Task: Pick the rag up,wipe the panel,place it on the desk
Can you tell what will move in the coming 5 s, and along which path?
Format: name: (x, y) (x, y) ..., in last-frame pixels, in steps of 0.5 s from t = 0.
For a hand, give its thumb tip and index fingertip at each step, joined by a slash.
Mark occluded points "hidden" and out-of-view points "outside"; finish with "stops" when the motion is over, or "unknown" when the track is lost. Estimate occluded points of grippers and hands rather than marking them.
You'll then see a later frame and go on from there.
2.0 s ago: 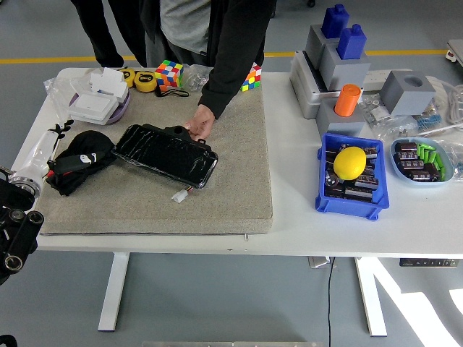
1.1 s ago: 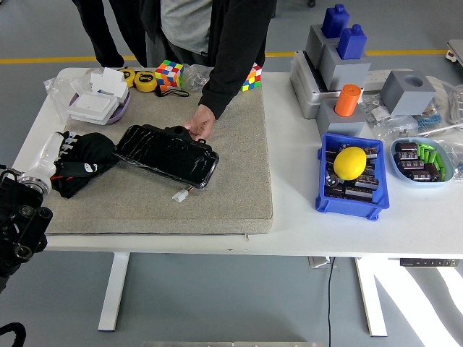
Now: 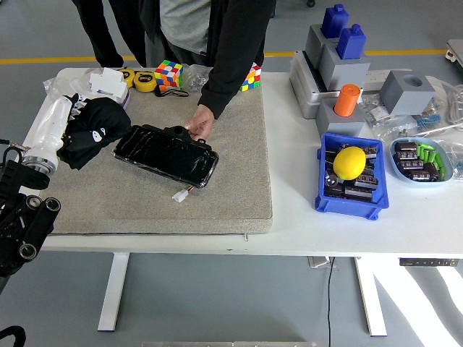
black rag: (94, 132) (105, 142) (118, 147) (118, 146) (111, 143) (122, 149) (149, 159) (176, 170) (176, 167) (150, 155) (123, 141)
white and black robot hand: (109, 129)/(88, 102) (120, 140)/(100, 113) (134, 146)/(116, 118) (133, 145)/(115, 116) (126, 141)/(106, 113) (138, 149)/(119, 120) (165, 162)/(154, 130) (192, 176)/(184, 142) (192, 173)/(184, 139) (166, 157)/(152, 126) (138, 139)/(118, 111)
human hand, with watch and ring on the left: outside outside outside outside outside outside outside outside outside (69, 45)/(81, 55) (113, 92)/(123, 100)

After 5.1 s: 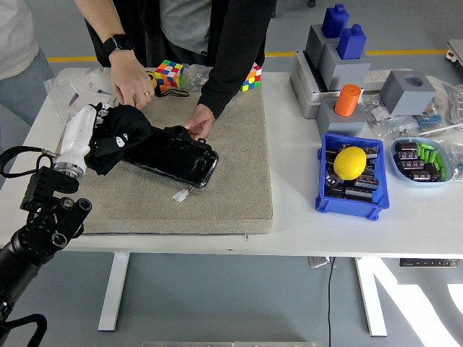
black rag: (118, 138) (119, 140) (115, 140) (123, 143) (151, 154) (177, 164) (184, 163) (152, 149) (120, 138) (115, 140) (143, 149)
white and black robot hand: (132, 136)/(111, 108) (134, 139)/(111, 111) (129, 138)/(106, 112) (138, 143)/(117, 115) (168, 156)/(152, 124) (192, 168)/(182, 134) (199, 168)/(190, 135) (168, 152)/(153, 120) (134, 137)/(113, 109) (128, 139)/(107, 112) (158, 151)/(141, 120)
human hand, with watch and ring on the left: (122, 102)/(131, 109) (135, 88)/(144, 98) (68, 40)/(73, 39) (23, 61)/(28, 61) (1, 59)/(7, 59) outside outside outside outside outside outside

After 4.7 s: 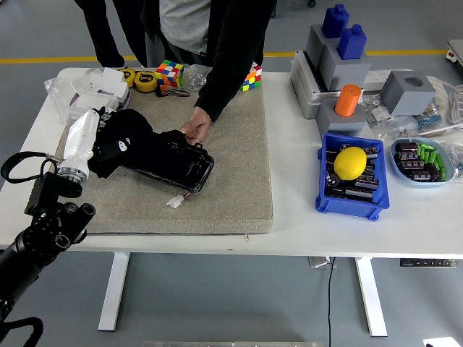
black rag: (120, 142) (158, 154) (195, 176) (187, 169) (150, 151) (121, 142) (93, 137) (78, 157) (78, 164) stops
white and black robot hand: (134, 141)/(112, 114) (174, 157)/(160, 125) (211, 183)/(202, 149) (202, 173)/(194, 141) (166, 152)/(152, 121) (136, 142)/(116, 113) (106, 136)/(81, 110) (92, 154)/(67, 129) (100, 155)/(64, 123) (90, 131)/(56, 106) (78, 109)/(51, 92)

